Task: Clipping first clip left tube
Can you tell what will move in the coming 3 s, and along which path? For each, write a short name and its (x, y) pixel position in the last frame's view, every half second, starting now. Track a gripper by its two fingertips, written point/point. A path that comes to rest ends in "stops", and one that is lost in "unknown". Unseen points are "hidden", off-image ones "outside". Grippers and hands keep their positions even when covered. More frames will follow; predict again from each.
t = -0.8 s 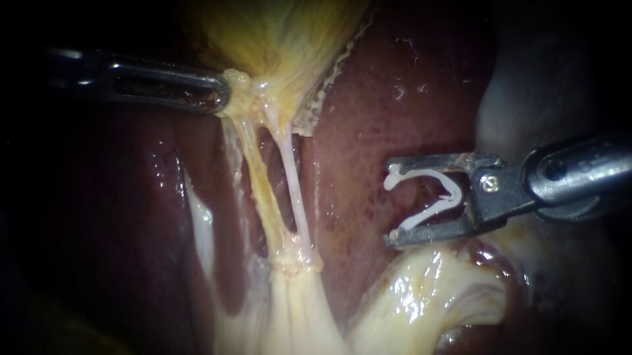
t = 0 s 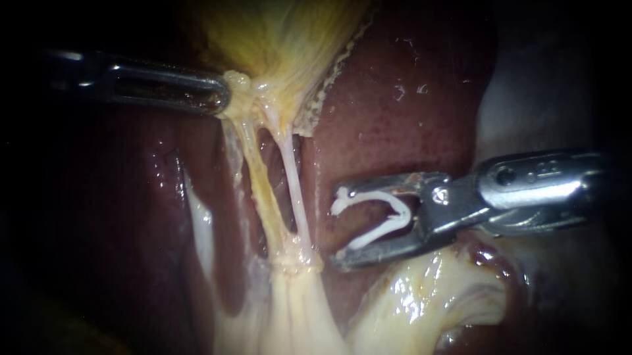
white surgical clip: (374, 216) (342, 222) (330, 224) (322, 227) (308, 232) (292, 237) (275, 243)
right gripper: (335, 191)/(330, 262) (306, 198)/(301, 266) (294, 200)/(289, 265) (288, 205)/(282, 268) (274, 212)/(271, 272) (258, 219)/(257, 276) (243, 226)/(244, 280)

